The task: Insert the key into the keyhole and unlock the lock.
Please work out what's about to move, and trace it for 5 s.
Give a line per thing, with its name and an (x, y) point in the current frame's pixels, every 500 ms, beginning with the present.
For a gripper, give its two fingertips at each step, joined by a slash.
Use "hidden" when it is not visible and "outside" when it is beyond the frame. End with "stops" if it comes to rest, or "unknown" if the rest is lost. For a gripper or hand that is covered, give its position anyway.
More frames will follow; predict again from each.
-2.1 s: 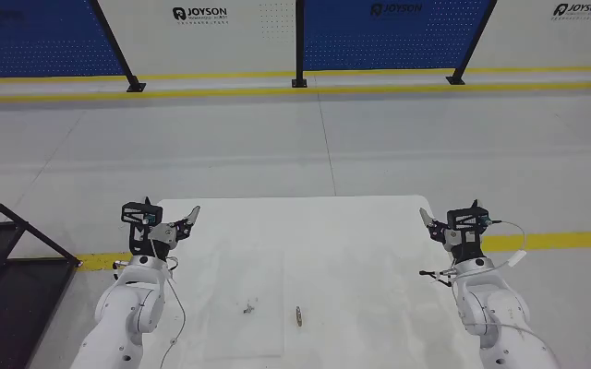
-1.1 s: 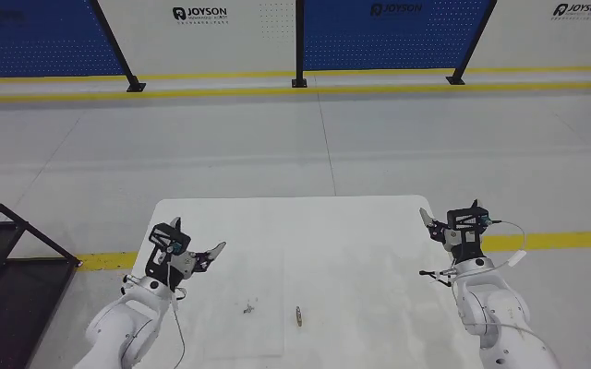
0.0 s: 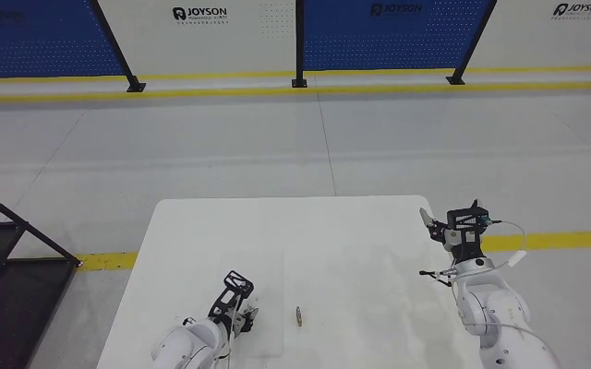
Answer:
small silver key: (248, 309) hidden hidden hidden (235, 280) (226, 276) (222, 277) (218, 278) (216, 278) (217, 269) (218, 258)
brass padlock: (299, 316) (299, 316) (299, 316) (299, 316) (299, 316) (299, 316) (299, 316) (299, 316) (299, 316) (304, 304) (309, 288)
robot's left gripper: (239, 300)/(261, 314) (243, 300)/(257, 310) (248, 303)/(249, 304) (246, 293)/(246, 293) (240, 275)/(241, 276) (219, 277)/(219, 277) (217, 278)/(217, 279) (214, 276)/(215, 276) (214, 276)/(214, 276) (214, 276)/(214, 276) (212, 258)/(212, 258)
robot's right gripper: (419, 212)/(478, 205) (419, 212)/(478, 205) (419, 212)/(478, 205) (419, 212)/(478, 205) (419, 212)/(478, 205) (363, 264)/(411, 234) (313, 339)/(342, 287) (296, 362)/(321, 306) (283, 345)/(317, 302) (292, 320)/(301, 310) (304, 283)/(305, 282)

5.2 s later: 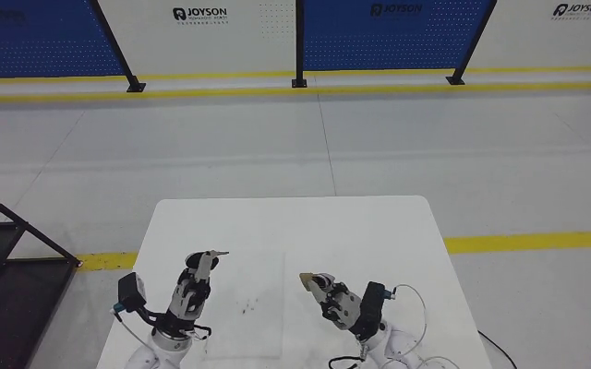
small silver key: (219, 254) (228, 253) (232, 261) (245, 267) (264, 272) (272, 272) (276, 271) (279, 273) (282, 276) (286, 282) (281, 286)
brass padlock: (311, 281) (315, 279) (310, 273) (308, 267) (307, 265) (301, 266) (298, 268) (298, 271) (298, 274) (300, 278) (294, 281)
robot's left gripper: (209, 252)/(209, 252) (216, 252)/(216, 253) (221, 258)/(221, 258) (238, 265)/(238, 266) (251, 268)/(251, 268) (262, 271)/(262, 271) (266, 270)/(266, 270) (270, 270)/(270, 270) (261, 264)/(267, 287) (258, 274)/(258, 305) (271, 280)/(271, 292)
robot's right gripper: (310, 279)/(311, 278) (315, 278)/(316, 277) (310, 268)/(311, 268) (308, 263)/(308, 263) (310, 260)/(310, 260) (300, 263)/(300, 262) (296, 265)/(296, 264) (293, 267)/(293, 267) (299, 269)/(299, 268) (300, 275)/(300, 274) (294, 277)/(294, 276)

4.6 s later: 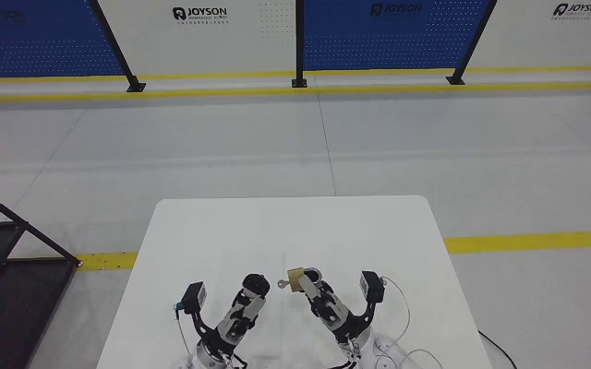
small silver key: (286, 283) (280, 287) (279, 286) (280, 287) (281, 288) (282, 291) (285, 294) (287, 297) stops
brass padlock: (300, 279) (293, 281) (291, 280) (291, 281) (291, 282) (292, 285) (295, 287) stops
robot's left gripper: (261, 276)/(261, 303) (272, 280)/(273, 292) (275, 285)/(275, 287) (275, 285)/(276, 285) (277, 289)/(277, 290) (280, 291)/(280, 291) (276, 285)/(284, 301) (271, 293)/(271, 324) (277, 294)/(276, 325) (281, 293)/(280, 308) (283, 299)/(283, 301)
robot's right gripper: (299, 275)/(299, 275) (292, 278)/(292, 277) (290, 278)/(290, 277) (288, 279)/(289, 278) (290, 279)/(290, 278) (288, 285)/(288, 284) (293, 284)/(293, 284) (297, 289)/(298, 289) (295, 288)/(295, 287) stops

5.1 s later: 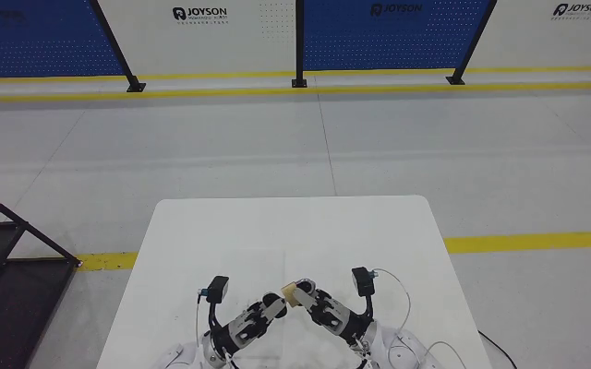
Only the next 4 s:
small silver key: (285, 300) (285, 297) (287, 297) (288, 296) (288, 295) (290, 293) (284, 290) (254, 315) (249, 313)
brass padlock: (295, 292) (295, 293) (297, 291) (297, 289) (297, 288) (300, 287) (293, 283) (260, 306) (256, 305)
robot's left gripper: (285, 300)/(285, 300) (284, 295)/(284, 295) (287, 295)/(288, 295) (288, 295)/(288, 296) (286, 294)/(286, 294) (284, 292)/(290, 301) (251, 288)/(256, 329) (208, 285)/(220, 301) (207, 280)/(228, 292)
robot's right gripper: (292, 291)/(292, 290) (291, 294)/(291, 293) (293, 292)/(293, 291) (296, 287)/(296, 287) (294, 288)/(294, 288) (297, 286)/(297, 285) (290, 282)/(290, 282) (255, 307)/(256, 307) (239, 316)/(261, 303)

